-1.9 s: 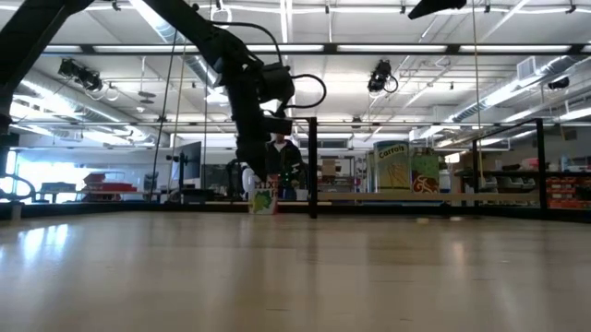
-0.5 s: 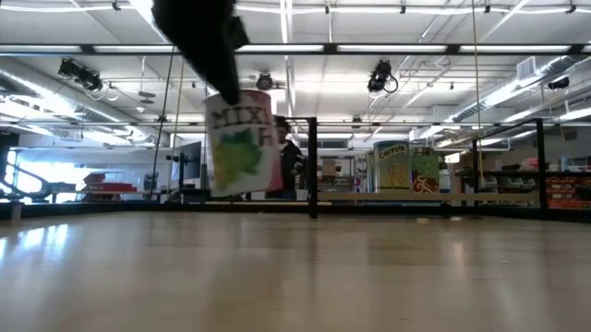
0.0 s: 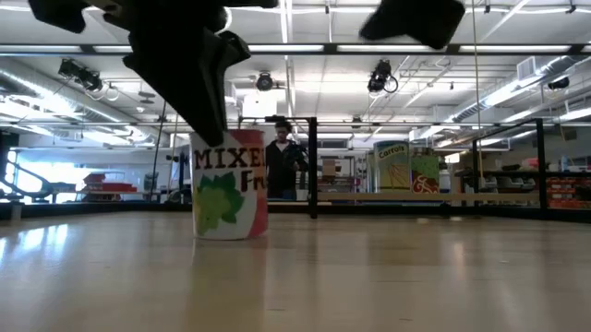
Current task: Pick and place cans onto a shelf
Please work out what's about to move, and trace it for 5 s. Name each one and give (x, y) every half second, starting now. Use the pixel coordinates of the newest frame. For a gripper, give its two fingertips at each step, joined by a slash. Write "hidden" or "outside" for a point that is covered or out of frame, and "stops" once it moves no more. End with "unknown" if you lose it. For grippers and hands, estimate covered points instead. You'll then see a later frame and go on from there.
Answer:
mixed fruit can: (230, 184) (222, 185) (222, 185) (222, 185) (285, 141) (391, 67) (438, 138) (444, 163) (443, 171) stops
robot's left gripper: (217, 150)/(215, 151) (187, 73)/(159, 54) outside outside outside outside outside outside outside outside outside
robot's right gripper: outside/(368, 45) (289, 39)/(287, 98) (210, 103)/(225, 131) (212, 146)/(222, 161) (231, 157)/(234, 166) (388, 54)/(382, 67) (429, 140)/(445, 143) (429, 154)/(450, 157) (420, 141)/(445, 144) (408, 55)/(423, 73) outside

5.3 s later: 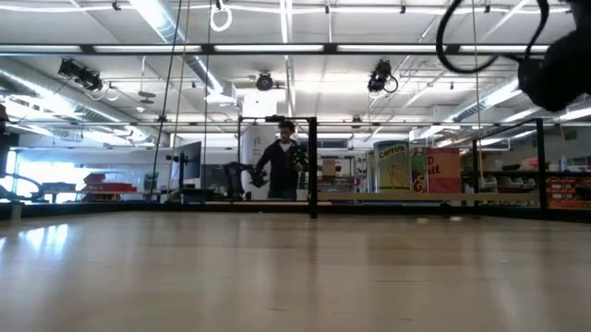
short yellow and green can: hidden hidden hidden (485, 103) (474, 139) (464, 172) (461, 175) (459, 184) stops
robot's right gripper: outside outside outside (495, 99)/(495, 99) (449, 131)/(449, 131) (449, 166)/(449, 166) (448, 166)/(448, 166) (449, 172)/(456, 172) (447, 149)/(455, 148) (412, 53)/(419, 58) outside

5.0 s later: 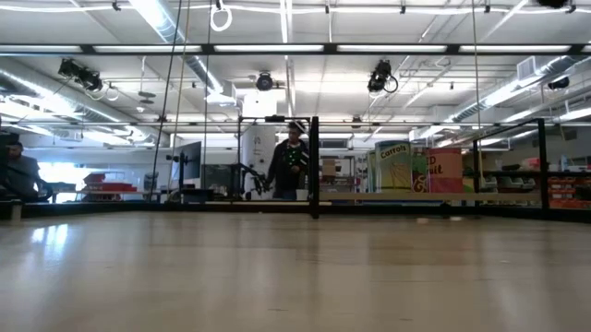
green can with orange fruit picture: hidden hidden hidden hidden hidden hidden hidden hidden hidden (567, 109) (390, 107)
robot's right gripper: outside outside outside outside outside outside outside outside outside outside (364, 88)/(364, 89)

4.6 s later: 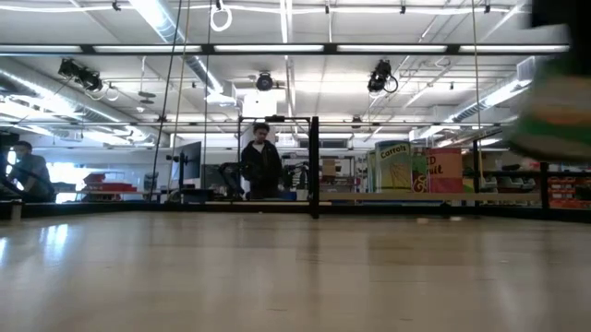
green can with orange fruit picture: (567, 109) (345, 107) (343, 132) (340, 157) (340, 173) (343, 176) (346, 179) (347, 180) (344, 180) stops
robot's right gripper: outside (357, 94)/(357, 94) (358, 127)/(358, 127) (348, 160)/(348, 160) (343, 161)/(343, 161) (346, 162)/(346, 161) (333, 144)/(334, 143) (341, 158)/(341, 158) (339, 170)/(340, 170) (334, 146)/(334, 146) (340, 72)/(340, 72)

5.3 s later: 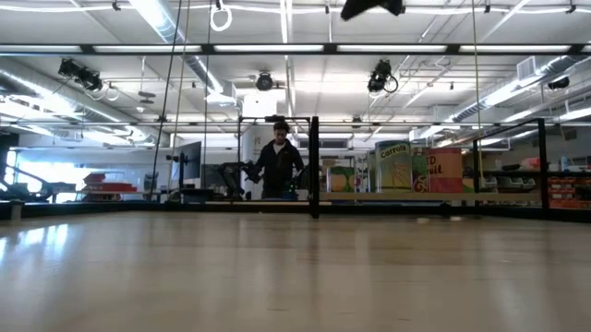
red and white tomato can: hidden hidden hidden hidden hidden hidden hidden (128, 201) (128, 201) (189, 202) (265, 202)
robot's left gripper: outside outside outside outside outside outside outside (118, 169)/(117, 168) (208, 83)/(208, 83) (38, 165)/(37, 165) (134, 206)/(115, 203)
robot's right gripper: (344, 21)/(344, 21) outside outside outside outside outside outside outside outside outside outside

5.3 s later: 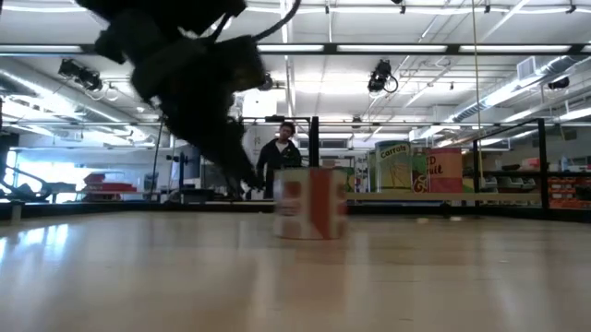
red and white tomato can: (310, 203) (340, 204) (340, 204) (340, 204) (340, 204) (339, 204) (341, 201) (360, 170) (359, 124) (352, 157) (352, 173)
robot's left gripper: (253, 189)/(246, 182) (241, 128)/(236, 112) (228, 121)/(229, 104) (204, 130)/(205, 111) (161, 90)/(154, 66) (153, 100)/(150, 88) (166, 98)/(167, 86) (156, 67)/(159, 56) (158, 66)/(159, 57) (138, 39)/(138, 24) outside
robot's right gripper: outside outside outside (389, 40)/(335, 63) (374, 69)/(330, 86) (359, 177)/(330, 174) (354, 191)/(343, 190) (363, 132)/(363, 132) (350, 106)/(351, 106) (348, 147)/(348, 147) (345, 162)/(346, 162)

